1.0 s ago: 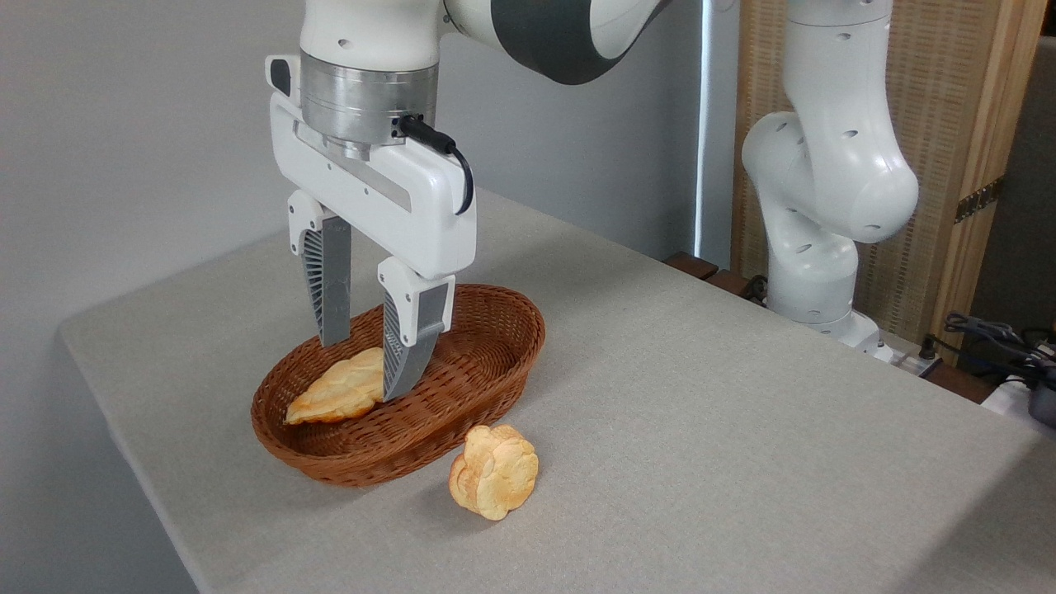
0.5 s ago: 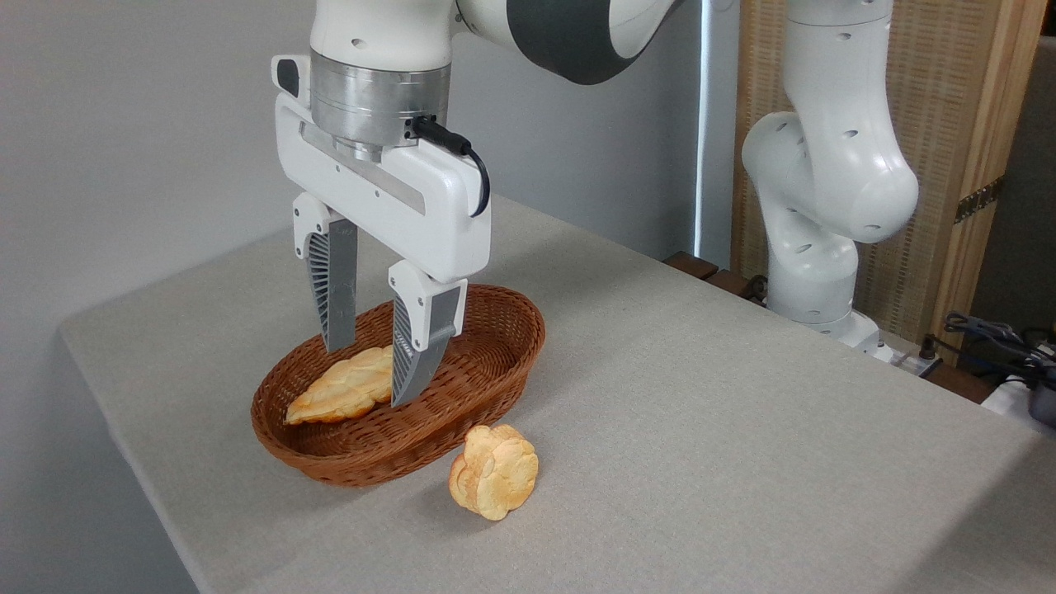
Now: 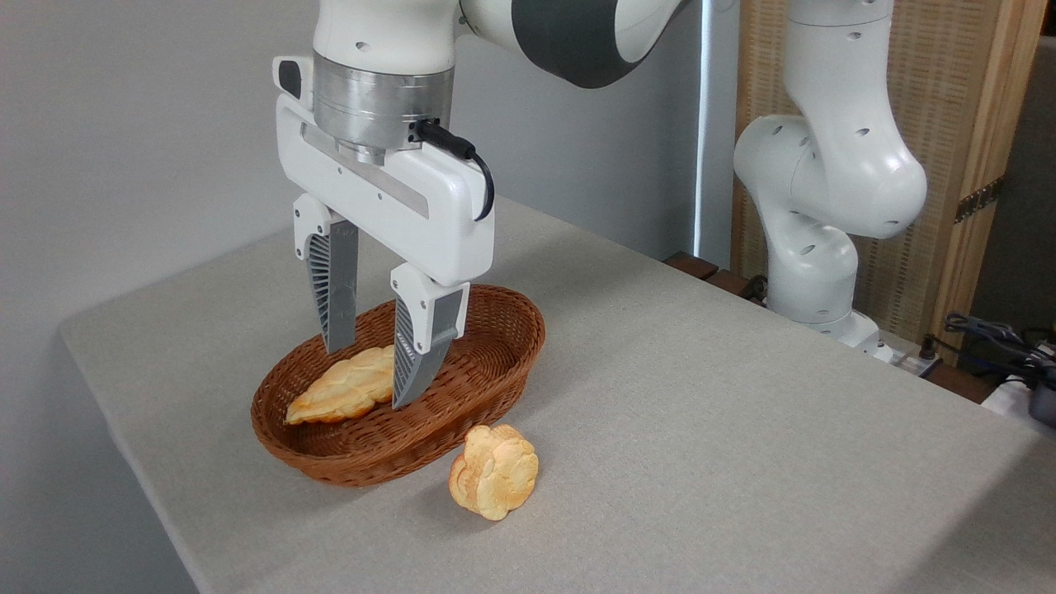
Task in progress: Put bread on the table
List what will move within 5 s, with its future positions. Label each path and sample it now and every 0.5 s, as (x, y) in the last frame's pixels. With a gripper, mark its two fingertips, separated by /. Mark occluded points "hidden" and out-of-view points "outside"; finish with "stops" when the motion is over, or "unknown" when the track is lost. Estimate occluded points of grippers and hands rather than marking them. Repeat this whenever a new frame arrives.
robot gripper: (338, 350)/(401, 408) (347, 349)/(404, 404) (356, 348)/(408, 400) (365, 346)/(411, 396) (368, 323)/(403, 370) (370, 343)/(401, 385) (373, 363)/(399, 401) (373, 361)/(396, 395) (373, 360)/(393, 389) (373, 358)/(389, 383) (393, 361)/(414, 387)

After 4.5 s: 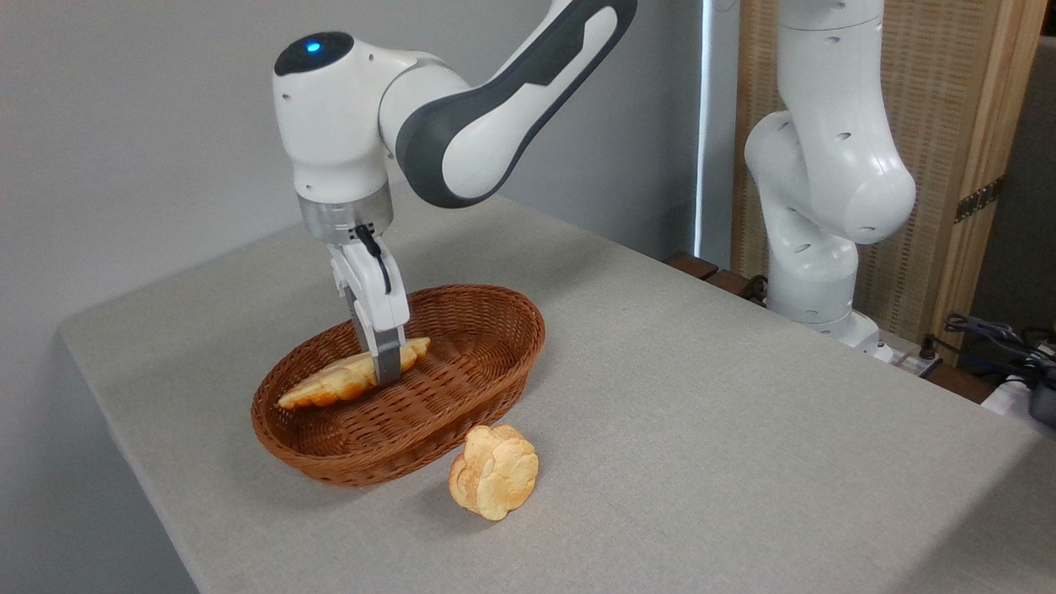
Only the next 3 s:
long leaf-shaped golden bread: (353, 375) (373, 386) (394, 398) (414, 409) (538, 466) (614, 491) (628, 495)
robot gripper: (373, 358)/(389, 383) (393, 361)/(414, 387) (414, 364)/(439, 392) (434, 366)/(464, 396) (527, 427)/(559, 452) (537, 438)/(575, 470) (455, 373)/(498, 422)

